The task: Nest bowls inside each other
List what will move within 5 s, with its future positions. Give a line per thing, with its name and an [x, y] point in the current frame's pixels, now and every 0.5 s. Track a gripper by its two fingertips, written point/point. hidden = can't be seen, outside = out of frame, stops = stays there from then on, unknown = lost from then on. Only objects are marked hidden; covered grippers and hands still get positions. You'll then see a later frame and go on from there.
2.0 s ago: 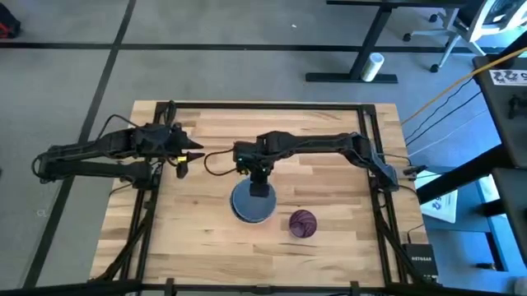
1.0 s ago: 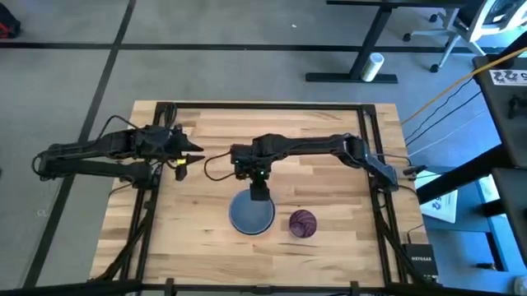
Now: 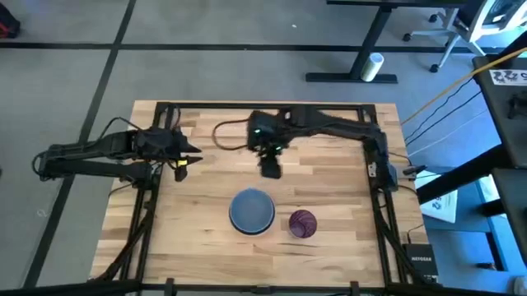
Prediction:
purple cup: [302, 224] [302, 224] [302, 224] [302, 224] [302, 224] [307, 221] [305, 210] [298, 194] [294, 185] [293, 188] [291, 189]
right gripper: [268, 166]/[269, 177] [306, 181]/[307, 193] [308, 193]/[310, 205] [310, 204]/[313, 217] [311, 212]/[313, 225] [312, 214]/[312, 225] [307, 203]/[308, 213] [299, 188]/[300, 198] [294, 180]/[295, 190] stops

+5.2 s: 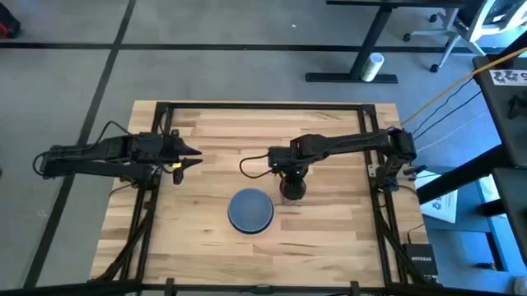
left gripper: [203, 160]/[203, 153] [203, 160]/[202, 153] [203, 160]/[203, 152] [197, 162]/[197, 154] [190, 164]/[192, 156] [184, 167]/[187, 159] [191, 170]/[194, 162] [199, 173]/[201, 167] [202, 174]/[204, 168] stops
right gripper: [291, 183]/[292, 193] [291, 182]/[292, 195] [289, 172]/[290, 186] [300, 170]/[302, 181] [312, 167]/[313, 177] [323, 165]/[325, 173] [318, 174]/[320, 182] [316, 178]/[319, 185] [315, 181]/[318, 187] [316, 177]/[317, 184] [316, 174]/[317, 182]

